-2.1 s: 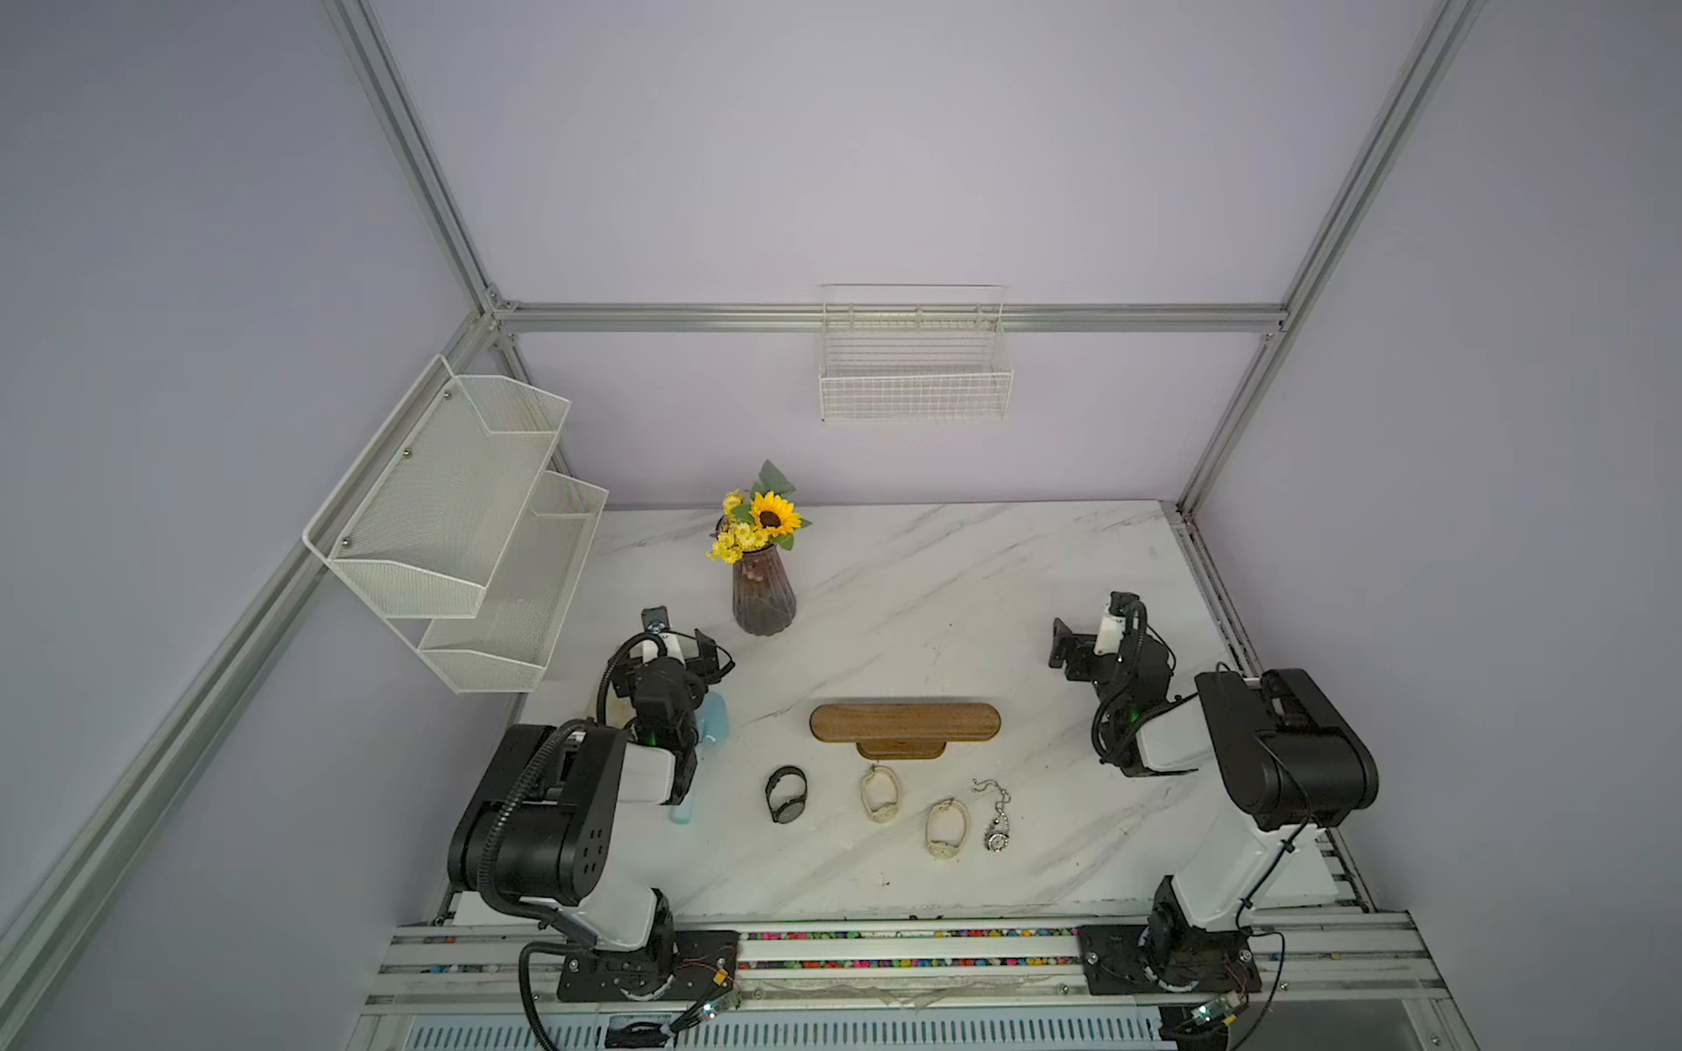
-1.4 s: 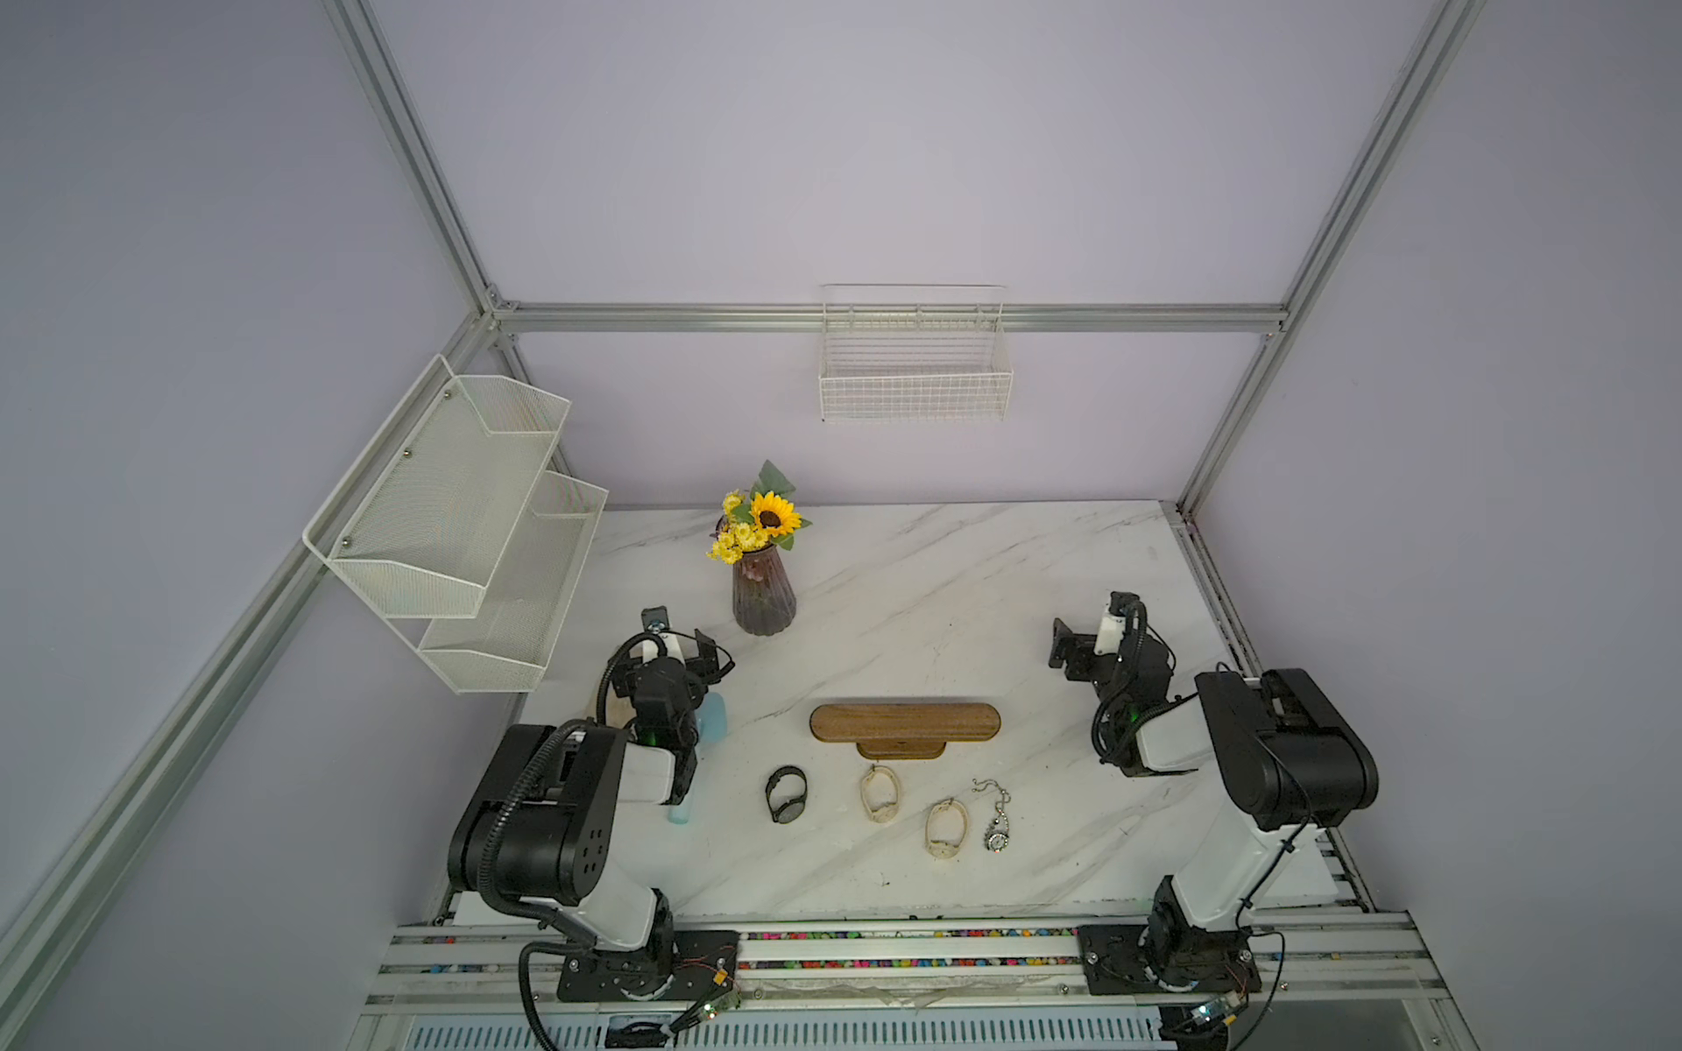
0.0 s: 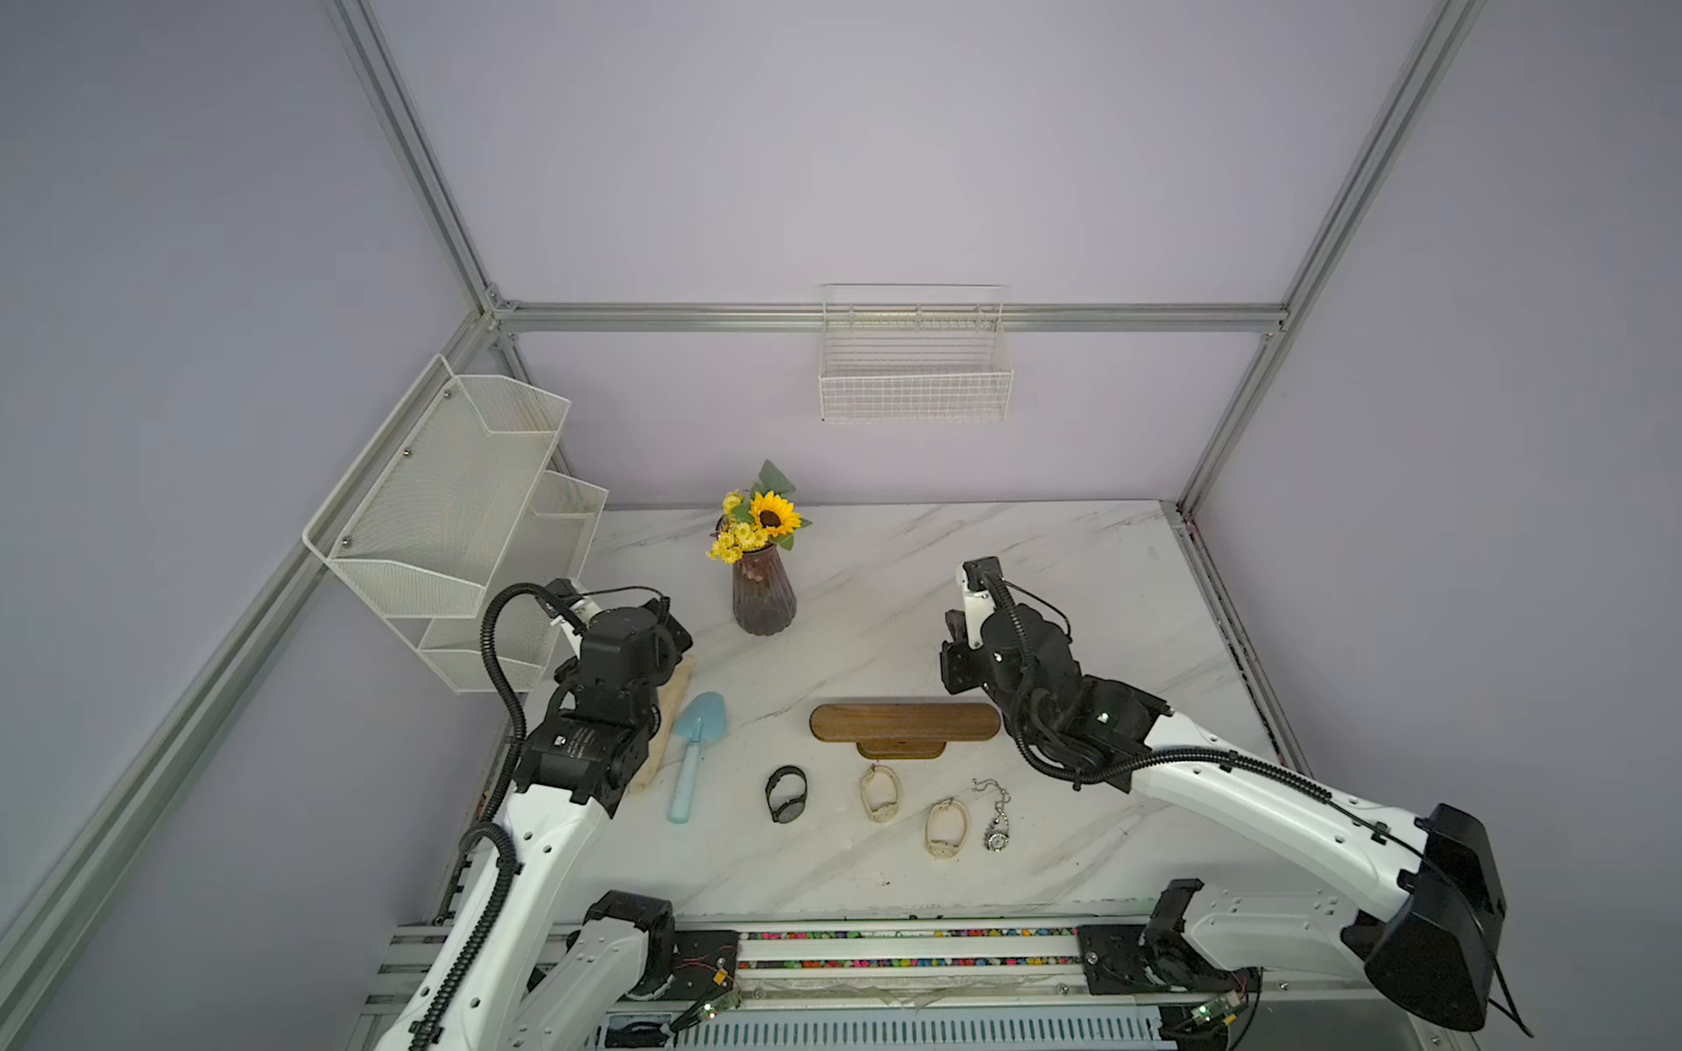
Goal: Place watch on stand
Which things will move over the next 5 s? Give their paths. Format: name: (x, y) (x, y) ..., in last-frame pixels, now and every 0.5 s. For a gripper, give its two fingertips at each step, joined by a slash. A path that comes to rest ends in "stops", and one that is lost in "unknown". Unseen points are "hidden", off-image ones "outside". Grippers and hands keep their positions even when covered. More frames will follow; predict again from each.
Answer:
robot's left gripper: (597, 648)/(655, 607) (716, 713)/(763, 703) (799, 787)/(836, 794) (803, 790)/(825, 796) (785, 791)/(805, 796) (783, 791)/(806, 796) (742, 745)/(771, 739) (744, 758)/(773, 747) (801, 802)/(814, 800) (788, 844)/(800, 843) (755, 819)/(769, 815)
robot's right gripper: (948, 617)/(950, 616) (933, 697)/(935, 696) (921, 720)/(924, 719) (952, 704)/(954, 704) (946, 710)/(948, 710) (942, 714)/(944, 714) (911, 715)/(913, 714) (868, 733)/(871, 729) (894, 710)/(896, 708) stops

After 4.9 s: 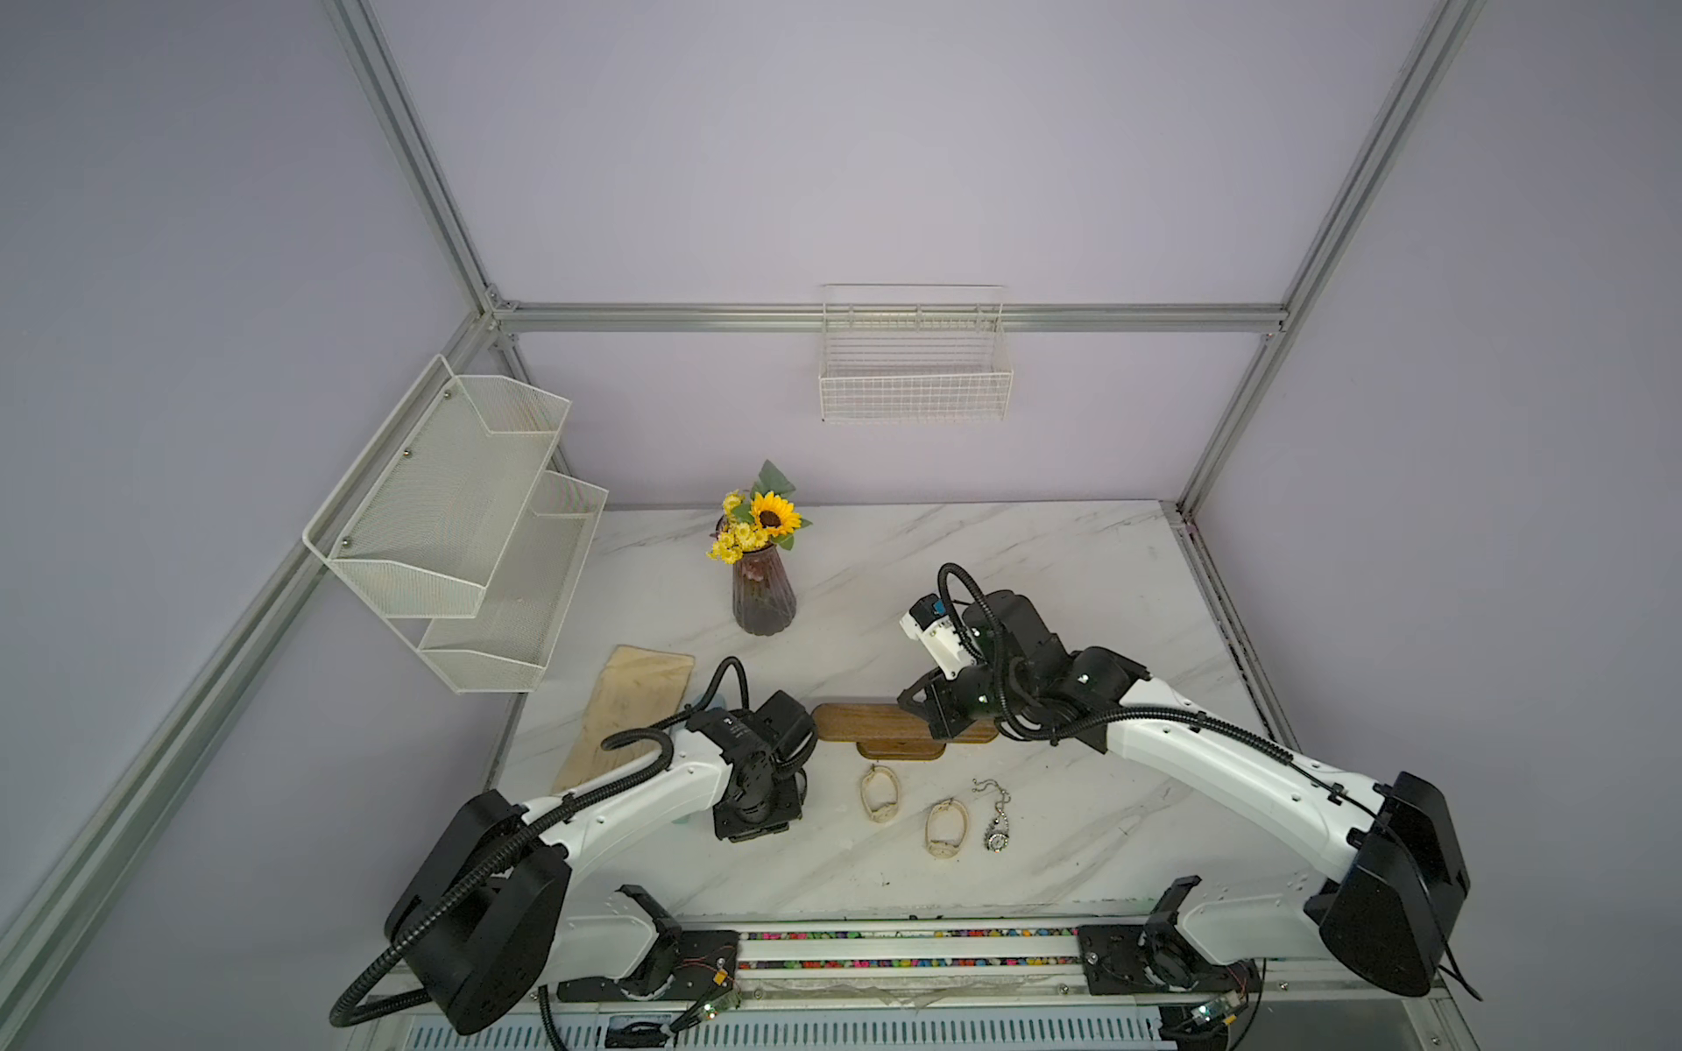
black watch: (786, 786) (786, 780) (786, 780) (786, 780) (785, 781) (783, 783) (781, 785) (790, 746) (807, 681) (904, 695) (1000, 709)
robot's left gripper: (762, 828)/(776, 825) (739, 776)/(751, 772) (694, 717)/(723, 700) (636, 724)/(666, 691) (635, 727)/(667, 690) (640, 731)/(673, 693) (640, 733)/(674, 693) (639, 728)/(673, 690) (672, 709)/(702, 673) (756, 713)/(792, 685) (785, 713)/(818, 688)
robot's right gripper: (901, 702)/(902, 701) (873, 734)/(877, 730) (805, 786)/(811, 772) (778, 793)/(783, 777) (771, 813)/(777, 791) (772, 813)/(777, 795) (769, 806)/(771, 799) (758, 806)/(760, 800) (801, 675)/(804, 672) (965, 641)/(968, 642) (1015, 693)/(1017, 695)

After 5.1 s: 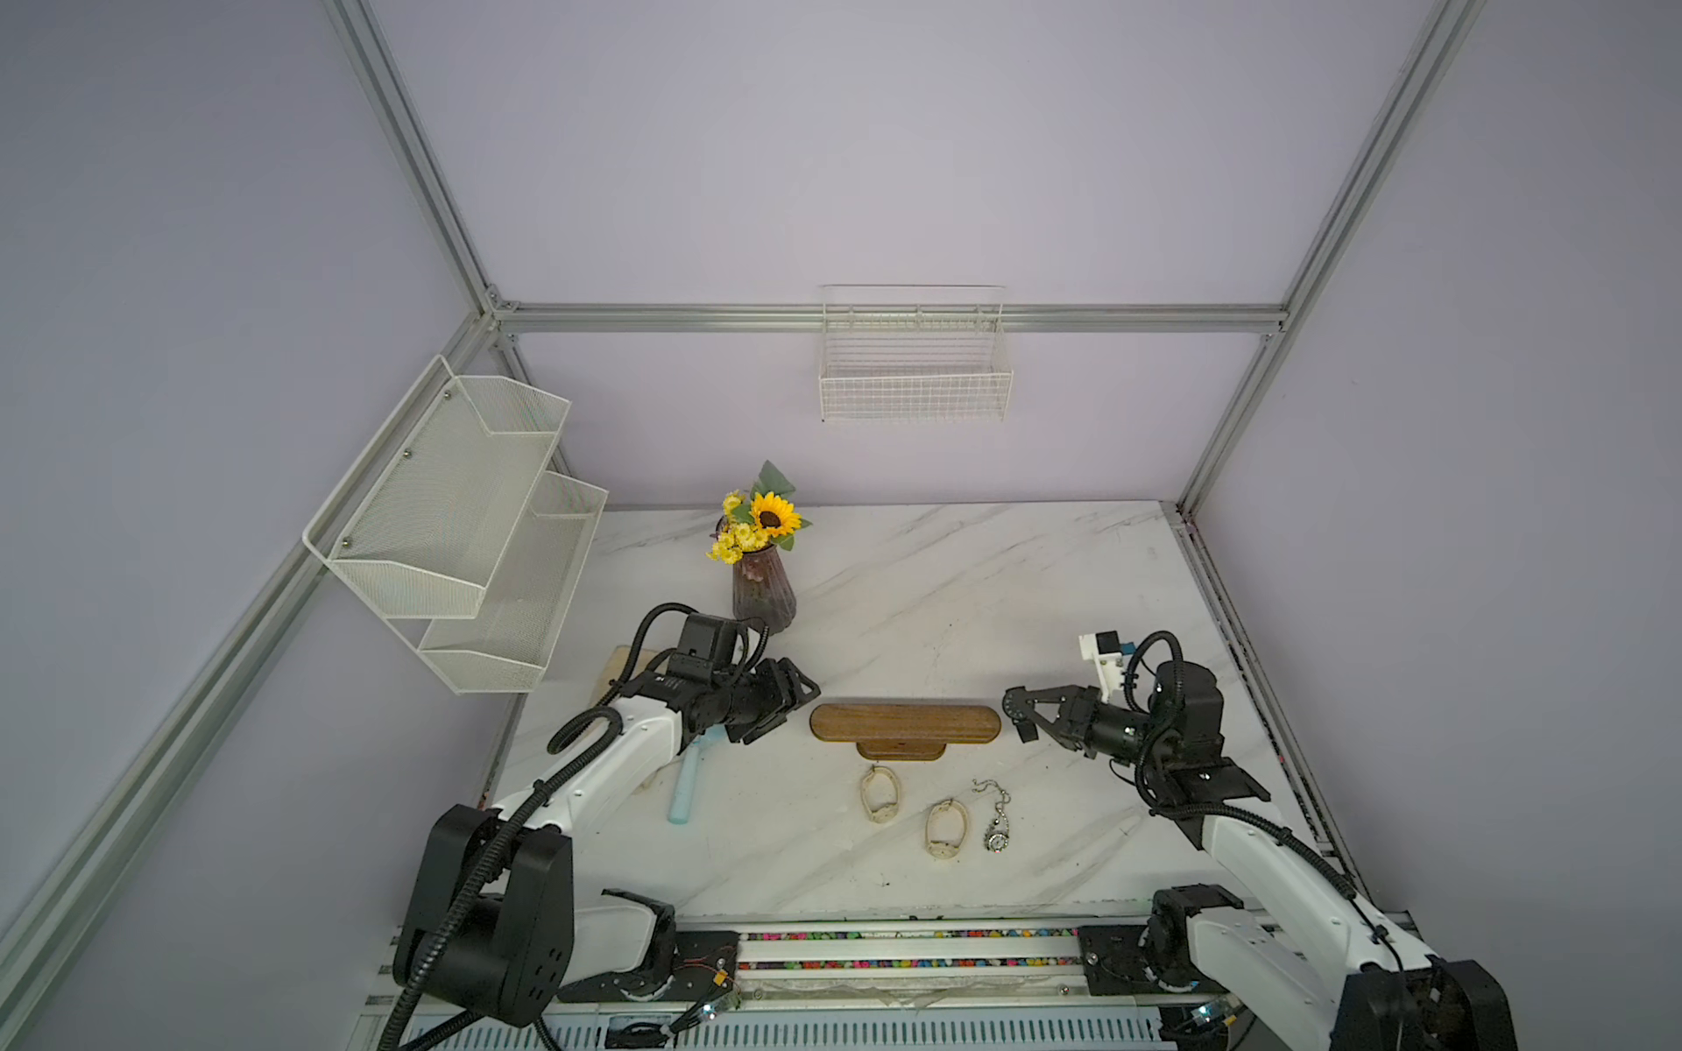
robot's left gripper: (787, 714)/(818, 690) (801, 720)/(822, 703) (813, 722)/(827, 709) (821, 716)/(832, 706) (822, 716)/(832, 707) (822, 722)/(833, 713) (805, 705)/(836, 682) (828, 694)/(852, 672) (833, 698)/(849, 682) stops
robot's right gripper: (1017, 698)/(1019, 700) (1020, 706)/(1022, 708) (1014, 706)/(1015, 708) (1021, 729)/(1022, 731) (1021, 732)/(1022, 735) (1017, 714)/(1018, 717) (1019, 715)/(1020, 718) (1019, 722)/(1020, 725) stops

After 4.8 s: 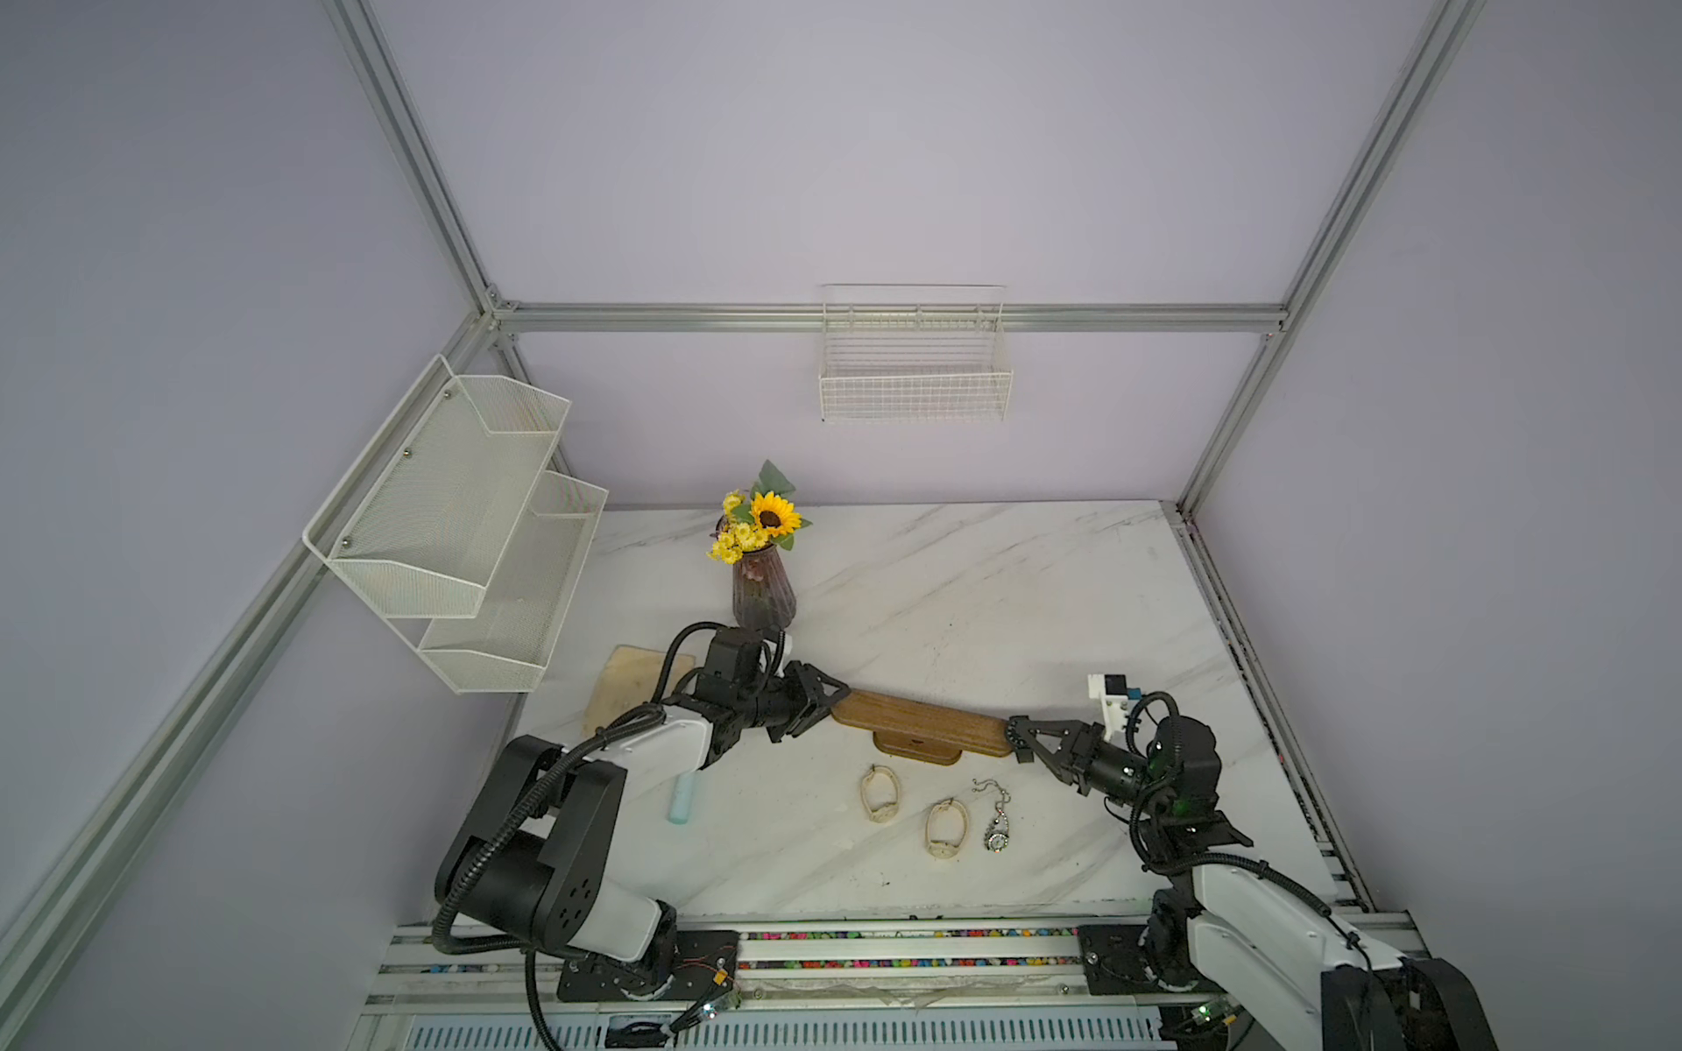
black watch: (1020, 738) (1013, 738) (988, 730) (970, 724) (959, 721) (958, 726) (959, 733) (962, 736) (957, 748) (951, 765) (951, 765)
robot's left gripper: (834, 706)/(848, 691) (834, 707)/(847, 693) (835, 708)/(848, 693) (836, 708)/(848, 694) (834, 705)/(846, 692) (837, 709)/(849, 697) (838, 709)/(850, 697) (838, 709)/(850, 697) (833, 716)/(850, 699) (821, 720)/(847, 696) (833, 686)/(868, 656)
robot's right gripper: (1019, 728)/(1020, 730) (1014, 728)/(1015, 731) (987, 725)/(988, 728) (966, 717)/(967, 719) (956, 710)/(958, 713) (960, 715)/(965, 720) (960, 720)/(968, 728) (970, 733)/(983, 742) (988, 744)/(999, 751) (1000, 764)/(1017, 772) (992, 792)/(1009, 804)

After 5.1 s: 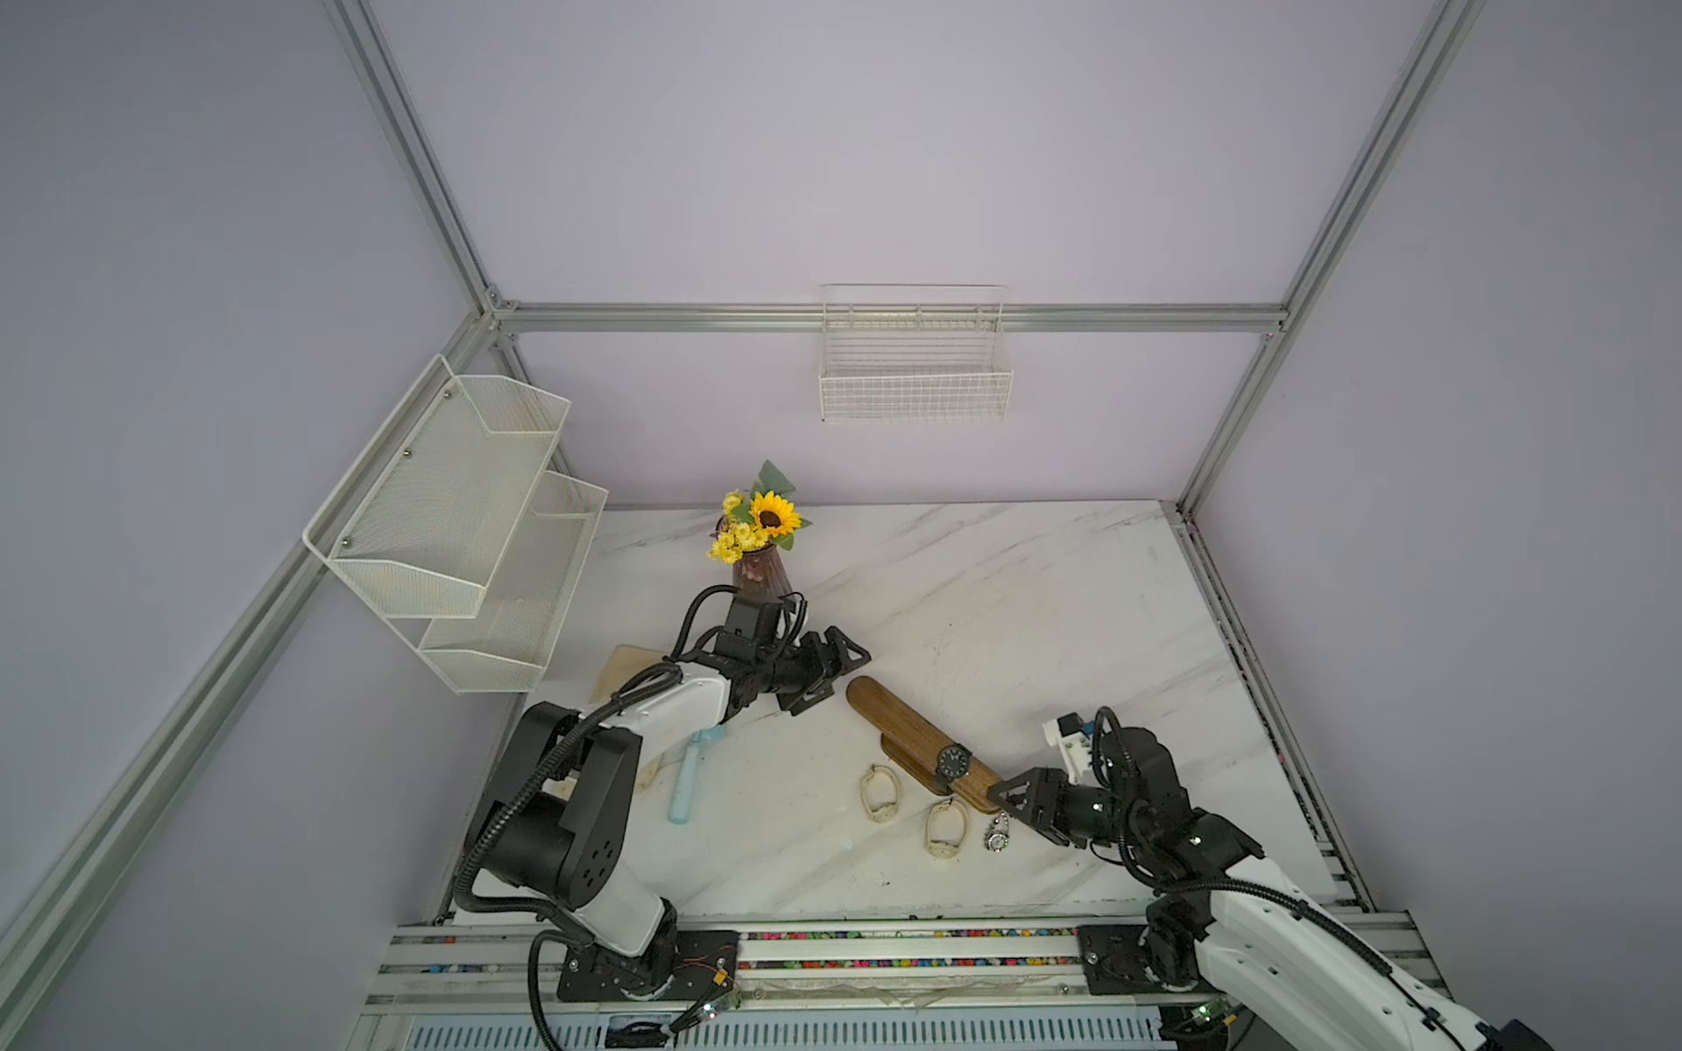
black watch: (951, 765) (943, 746) (949, 723) (962, 720) (962, 720) (962, 720) (962, 720) (966, 716) (977, 704) (986, 693) (988, 691)
wooden watch stand: (925, 744) (922, 728) (928, 702) (938, 699) (938, 699) (938, 699) (938, 699) (940, 697) (946, 693) stops
robot's left gripper: (834, 687)/(869, 658) (848, 679)/(873, 654) (850, 681)/(874, 656) (851, 684)/(874, 658) (858, 661)/(883, 635) (864, 594)/(888, 576) (904, 592)/(926, 580) (909, 596)/(930, 584) (910, 596)/(930, 585) (909, 596)/(930, 584) (873, 581)/(904, 569)
robot's right gripper: (991, 792)/(1006, 804) (979, 777)/(988, 782) (981, 754)/(987, 759) (989, 749)/(997, 761) (999, 740)/(1010, 754) (1024, 734)/(1025, 735) (977, 778)/(978, 779) (971, 774)/(973, 774) (988, 735)/(990, 735) (1011, 726)/(1013, 727) (974, 749)/(992, 747)

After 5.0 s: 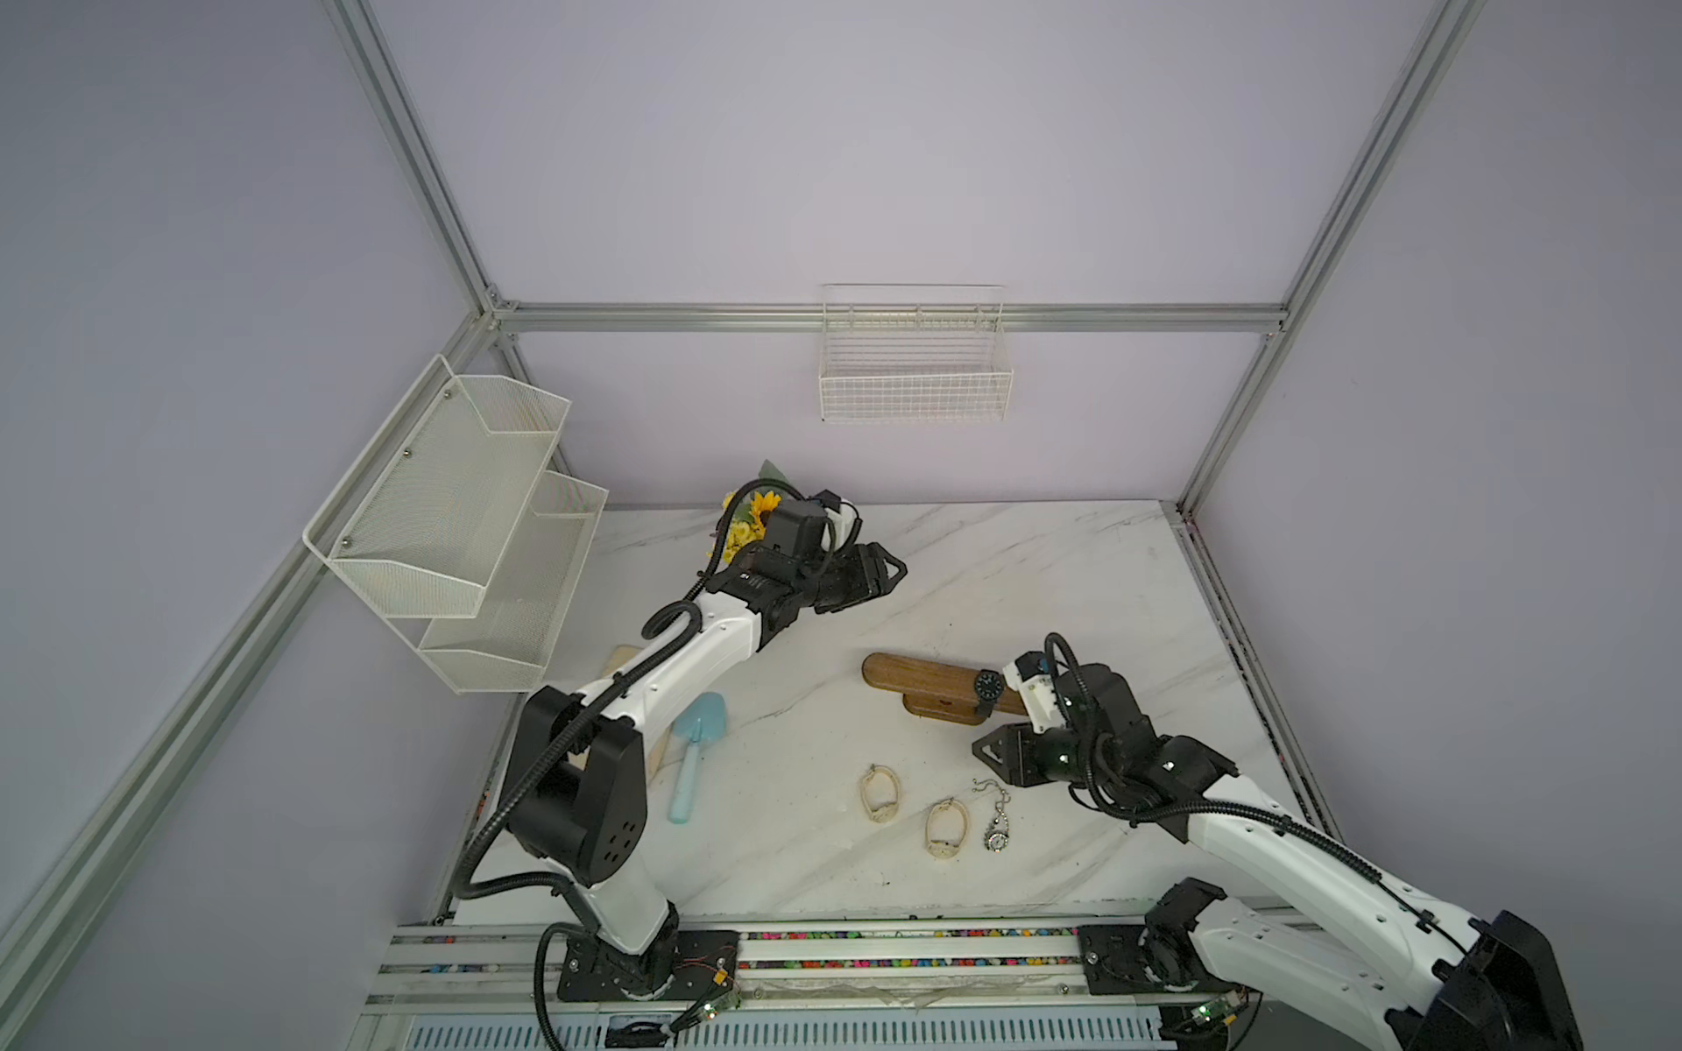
beige watch: (943, 825) (943, 825) (943, 825) hidden hidden hidden (991, 746) (1035, 702) (1056, 707) (1048, 703) (1027, 698)
robot's left gripper: (873, 581)/(904, 569) (808, 626)/(846, 606) (805, 630)/(840, 609) (803, 633)/(838, 612) (803, 635)/(838, 613) (805, 635)/(839, 614) (809, 643)/(842, 621) (815, 643)/(846, 621) (820, 649)/(850, 626) (822, 650)/(852, 626) (838, 661)/(868, 639)
robot's right gripper: (974, 749)/(992, 747) (935, 833)/(960, 820) (919, 835)/(937, 820) (917, 847)/(938, 830) (927, 859)/(946, 845) (935, 850)/(941, 846) (977, 737)/(981, 737) (1035, 686)/(1037, 689) (1060, 690)/(1060, 693) (1052, 691)/(1053, 693) (1025, 687)/(1026, 690)

